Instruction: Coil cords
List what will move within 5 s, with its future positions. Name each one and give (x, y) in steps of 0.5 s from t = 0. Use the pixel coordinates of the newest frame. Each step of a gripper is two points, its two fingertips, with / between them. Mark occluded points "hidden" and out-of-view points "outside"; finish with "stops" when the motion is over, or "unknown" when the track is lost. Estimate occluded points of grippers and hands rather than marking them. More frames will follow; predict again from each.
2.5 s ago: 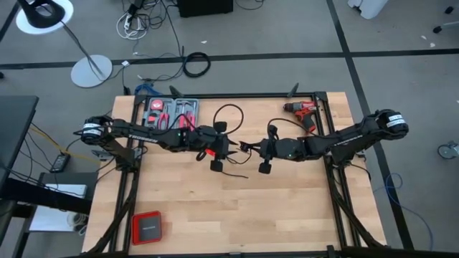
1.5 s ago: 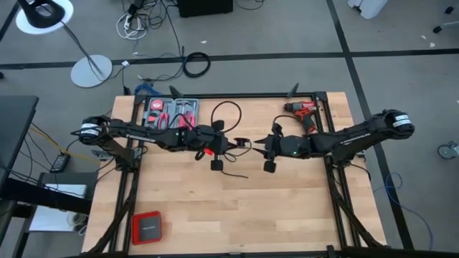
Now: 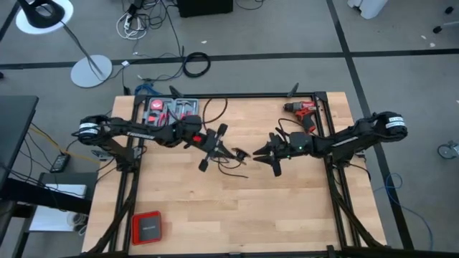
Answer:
black cord spool: (241, 154) (242, 142) (243, 133) (244, 130) (244, 128) (245, 130) (243, 142) (238, 149) (236, 152) (238, 157) (239, 155)
thin black cord: (229, 166) (228, 161) (228, 158) (229, 156) (229, 155) (228, 155) (230, 155) (236, 155) (240, 160) (242, 169) (243, 171)
robot's left gripper: (234, 158)/(234, 158) (236, 146)/(236, 146) (237, 140)/(237, 140) (238, 135)/(238, 135) (239, 134)/(239, 134) (239, 135)/(239, 135) (236, 148)/(236, 148) (231, 154)/(231, 154) (230, 148)/(230, 148) (233, 156)/(233, 156) (231, 166)/(231, 166)
robot's right gripper: (253, 159)/(253, 154) (249, 153)/(248, 150) (244, 149)/(244, 145) (242, 149)/(241, 145) (239, 149)/(238, 145) (236, 147)/(236, 144) (238, 141)/(238, 140) (249, 140)/(249, 140) (261, 161)/(261, 161) (266, 160)/(267, 158) (268, 158)/(270, 154)

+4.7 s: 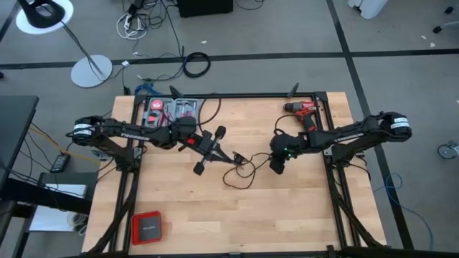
black cord spool: (239, 158) (240, 153) (241, 148) (242, 143) (243, 144) (244, 142) (244, 138) (246, 137) (247, 135) stops
robot's left gripper: (232, 163)/(232, 163) (231, 165)/(231, 165) (231, 155)/(231, 155) (236, 144)/(236, 144) (238, 147)/(238, 147) (239, 146)/(239, 146) (239, 138)/(240, 141) (237, 134)/(237, 140) (237, 137)/(236, 142) (238, 142)/(236, 147) (241, 137)/(240, 142)
robot's right gripper: (269, 159)/(271, 155) (269, 157)/(271, 153) (252, 153)/(253, 147) (249, 140)/(251, 134) (247, 140)/(249, 135) (247, 141)/(248, 137) (250, 136)/(250, 136) (251, 135)/(251, 135) stops

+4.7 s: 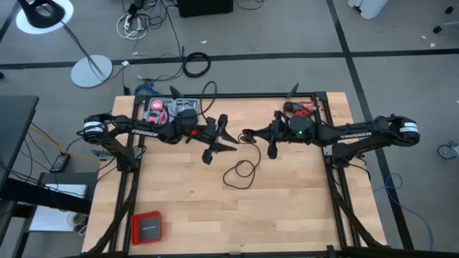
black cord spool: (249, 136) (250, 136) (253, 137) (251, 139) (253, 142) (256, 147) (258, 141) (259, 133) (257, 132) (254, 133) (254, 142)
robot's left gripper: (239, 145)/(237, 151) (241, 135)/(240, 140) (239, 138)/(238, 142) (238, 142)/(237, 147) (232, 136)/(231, 141) (211, 134)/(210, 139) (210, 120)/(211, 126) (222, 126)/(222, 131) (234, 130)/(234, 135) (235, 131)/(234, 136) (234, 135)/(234, 140)
robot's right gripper: (254, 133)/(254, 133) (255, 134)/(255, 134) (258, 134)/(258, 134) (257, 135)/(257, 135) (258, 138)/(258, 138) (260, 144)/(260, 144) (263, 136)/(263, 136) (264, 130)/(264, 130) (261, 128)/(261, 128) (259, 130)/(259, 130) (258, 137)/(258, 137)

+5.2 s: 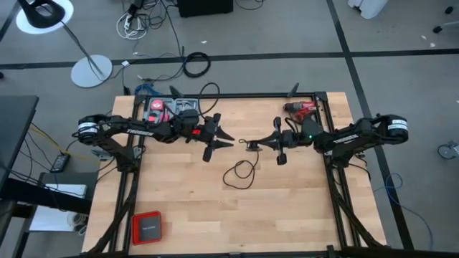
black cord spool: (253, 146) (252, 152) (252, 147) (253, 148) (255, 148) (256, 149) (247, 142) (240, 140) (236, 141) stops
robot's left gripper: (234, 140)/(233, 145) (233, 141)/(232, 146) (233, 141)/(232, 146) (233, 145)/(232, 150) (234, 147)/(232, 152) (234, 146)/(232, 151) (234, 135)/(234, 142) (234, 132)/(234, 140) (233, 130)/(234, 138) (233, 132)/(234, 133) (226, 133)/(226, 133)
robot's right gripper: (257, 142)/(257, 142) (256, 146)/(256, 146) (256, 144)/(256, 144) (264, 154)/(264, 154) (284, 167)/(284, 167) (260, 145)/(260, 145) (252, 138)/(252, 138) (243, 134)/(243, 134) (242, 136)/(242, 136) (241, 136)/(241, 136) (242, 132)/(242, 132)

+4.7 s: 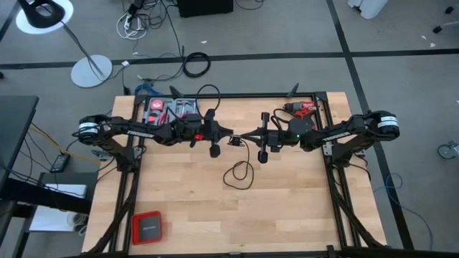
black cord spool: (236, 141) (239, 131) (243, 117) (243, 117) (243, 121) (242, 130) (243, 131) (243, 130) (242, 130) (242, 132) (242, 137)
robot's left gripper: (233, 133)/(233, 133) (221, 134)/(221, 134) (223, 147)/(223, 148) (227, 138)/(228, 147) (224, 130)/(227, 139) (230, 142)/(232, 150) (235, 141)/(237, 149) (234, 142)/(236, 150) (235, 142)/(237, 151) (234, 142)/(236, 150) (227, 135)/(229, 143)
robot's right gripper: (241, 136)/(241, 136) (243, 130)/(243, 130) (249, 114)/(249, 114) (249, 115)/(249, 115) (244, 126)/(244, 126) (247, 129)/(247, 129) (247, 129)/(247, 129) (248, 128)/(248, 128) (247, 128)/(247, 128) (246, 129)/(246, 129) (248, 134)/(248, 134)

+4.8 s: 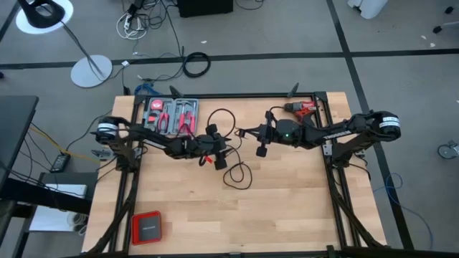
black cord spool: (242, 133) (243, 141) (244, 147) (243, 148) (243, 148) (243, 148) (242, 147) (238, 148) (236, 148) (235, 147) (234, 143)
robot's left gripper: (231, 140)/(233, 148) (230, 141)/(231, 149) (232, 150)/(232, 159) (232, 148)/(232, 157) (233, 151)/(233, 160) (235, 150)/(234, 160) (235, 148)/(235, 158) (235, 146)/(235, 155) (234, 143)/(234, 152) (234, 148)/(234, 148) (233, 146)/(233, 146)
robot's right gripper: (246, 131)/(246, 131) (248, 146)/(248, 146) (246, 144)/(246, 144) (247, 144)/(247, 144) (247, 144)/(247, 144) (247, 143)/(247, 143) (247, 143)/(247, 143) (243, 145)/(243, 145) (240, 146)/(240, 146) (240, 147)/(240, 147) (241, 151)/(241, 144)

